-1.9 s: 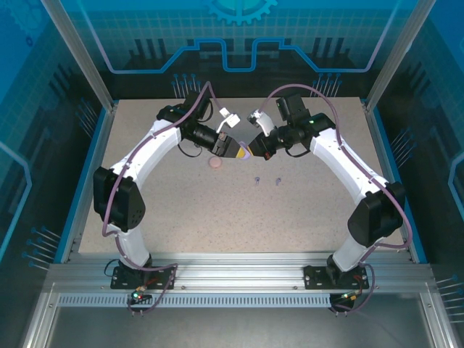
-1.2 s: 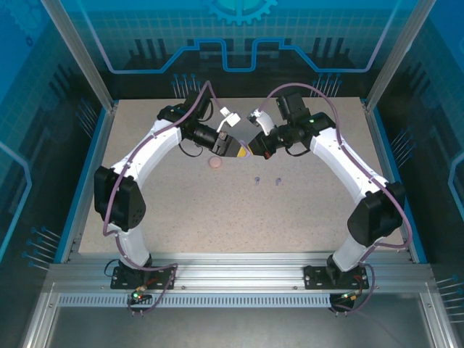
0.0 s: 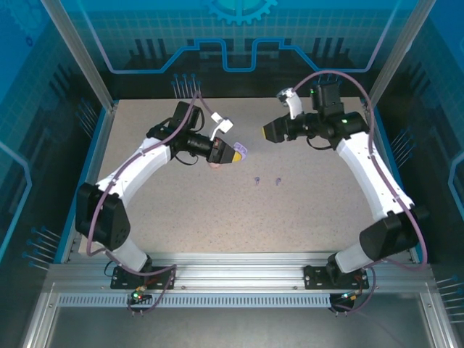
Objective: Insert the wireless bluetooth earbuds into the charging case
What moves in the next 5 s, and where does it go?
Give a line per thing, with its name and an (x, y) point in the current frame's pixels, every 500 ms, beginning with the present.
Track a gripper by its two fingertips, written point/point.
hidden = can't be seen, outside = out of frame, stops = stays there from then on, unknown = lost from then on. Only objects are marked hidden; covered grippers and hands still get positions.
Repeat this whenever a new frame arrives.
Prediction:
purple charging case: (240, 152) (221, 139) (215, 124) (211, 117) (210, 116) (210, 116) (210, 116) (212, 117) (216, 117) (226, 122) (231, 124)
robot's left gripper: (238, 157)/(240, 158) (222, 144)/(224, 146) (216, 126)/(220, 128) (212, 119)/(216, 122) (213, 119)/(216, 122) (213, 119)/(216, 122) (213, 119)/(216, 122) (214, 120)/(217, 123) (218, 120)/(222, 123) (227, 126)/(231, 130) (233, 127)/(236, 131)
robot's right gripper: (262, 131)/(272, 125) (264, 145)/(278, 144) (255, 167)/(269, 168) (254, 175)/(264, 176) (253, 178)/(263, 178) (255, 180)/(262, 180) (255, 179)/(260, 180) (256, 179)/(259, 179) (256, 157)/(258, 157) (263, 120)/(266, 120) (258, 107)/(261, 106)

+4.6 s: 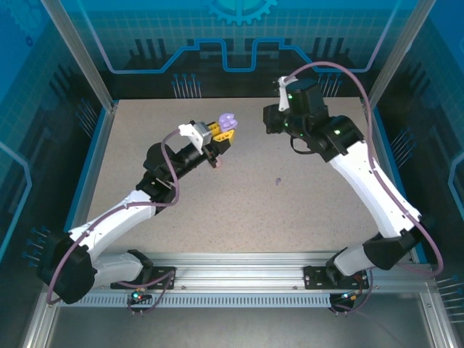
purple charging case: (228, 123) (232, 124) (234, 128) stops
purple earbud: hidden hidden (236, 123) (234, 125) (233, 128) (233, 128) (231, 130) stops
robot's left gripper: (229, 126)/(232, 130) (233, 128)/(237, 132) (236, 132)/(239, 136) (238, 133)/(241, 137) (237, 132)/(240, 136) (237, 133)/(240, 137) (237, 134)/(240, 138) (237, 134)/(240, 138) (237, 134)/(240, 138) stops
robot's right gripper: (267, 112)/(269, 112) (255, 109)/(258, 107) (241, 121)/(243, 119) (239, 123)/(241, 121) (238, 125)/(240, 123) (238, 125)/(239, 124) (236, 128)/(237, 127) (234, 131)/(236, 129) (233, 134)/(246, 119) (281, 110)/(304, 108) (272, 149)/(297, 157)

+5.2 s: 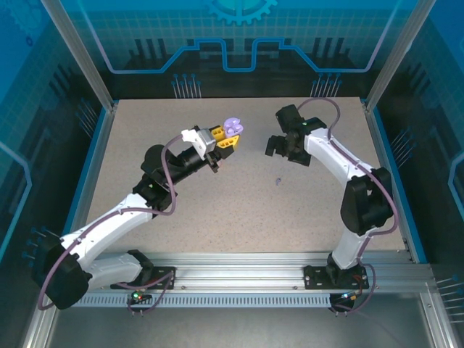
robot's right gripper: (273, 153)/(298, 160) (274, 161)/(298, 166) (271, 165)/(289, 169) (273, 173)/(285, 176) (273, 175)/(283, 178) (274, 178)/(282, 181) (275, 179)/(281, 181) (276, 179)/(279, 180) (276, 169)/(279, 169) (275, 132)/(278, 133) (272, 111)/(275, 111)

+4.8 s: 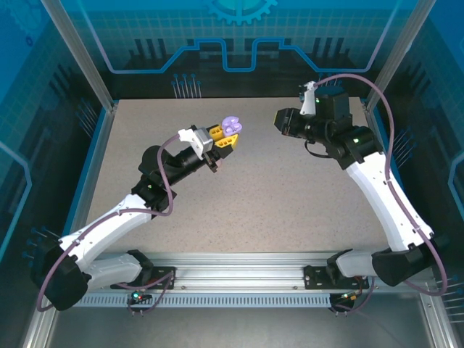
purple charging case: (231, 126) (234, 128) (236, 125) (235, 125) (235, 124) (234, 124) (234, 124) (234, 123) (235, 123) (236, 127) (238, 134)
purple earbud: (229, 130) (232, 131) (233, 129) (233, 129) (232, 128) (232, 128) (232, 127) (232, 127) (232, 126) (234, 130) (236, 137)
purple earbud: hidden hidden hidden hidden hidden (239, 123) (239, 124) (239, 124) (239, 124) (240, 127) (243, 135)
robot's left gripper: (233, 129)/(236, 134) (236, 131)/(239, 135) (237, 129)/(240, 133) (237, 128)/(240, 132) (237, 128)/(240, 132) (237, 127)/(240, 132) (237, 127)/(240, 132) (237, 127)/(240, 131) (237, 126)/(240, 131) (237, 130)/(240, 134) (239, 137)/(242, 141)
robot's right gripper: (276, 118)/(279, 118) (256, 107)/(258, 106) (247, 114)/(249, 113) (242, 116)/(244, 115) (241, 118)/(243, 117) (242, 119)/(244, 118) (240, 120)/(243, 118) (235, 120)/(247, 116) (255, 113)/(270, 109) (262, 118)/(280, 122) (257, 116)/(276, 121)

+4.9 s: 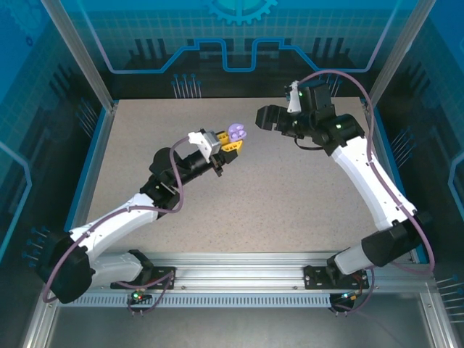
purple charging case: (236, 133) (244, 139) (246, 141) (248, 144) (250, 147) (249, 147) (249, 155) (253, 160) (259, 157) hidden hidden
purple earbud: (234, 136) (242, 141) (244, 143) hidden hidden hidden hidden hidden hidden hidden hidden
purple earbud: (241, 133) (249, 140) (250, 141) hidden hidden hidden hidden hidden hidden hidden hidden
robot's left gripper: (238, 136)/(241, 140) (245, 142)/(247, 146) (247, 144)/(250, 148) (250, 147)/(253, 151) (250, 147)/(253, 151) (249, 147)/(252, 150) (247, 152)/(250, 154) (249, 167)/(253, 168) (263, 161)/(266, 161) (264, 172)/(267, 172) (261, 170)/(264, 169)
robot's right gripper: (259, 118)/(278, 123) (247, 109)/(267, 113) (234, 118)/(256, 116) (239, 127)/(261, 125) (245, 131)/(267, 128) (261, 123)/(284, 124) (286, 151)/(309, 154) (295, 164)/(317, 169) stops

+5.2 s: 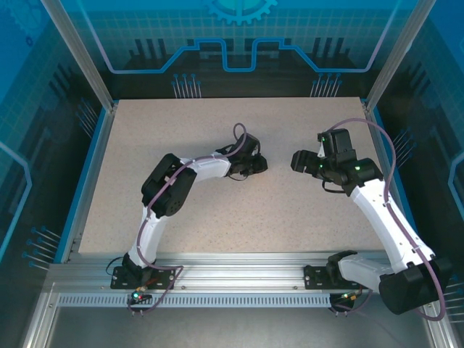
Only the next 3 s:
robot's left gripper: (260, 168)/(263, 167) (247, 167)/(263, 164) (222, 134)/(246, 133) (177, 146)/(204, 151) (140, 164)/(167, 161) (149, 167)/(174, 166) (154, 165)/(178, 166)
robot's right gripper: (297, 161)/(318, 167) (297, 157)/(318, 163) (297, 149)/(324, 156) (306, 144)/(335, 148) (314, 149)/(343, 151) (311, 161)/(337, 161) (305, 162)/(330, 160)

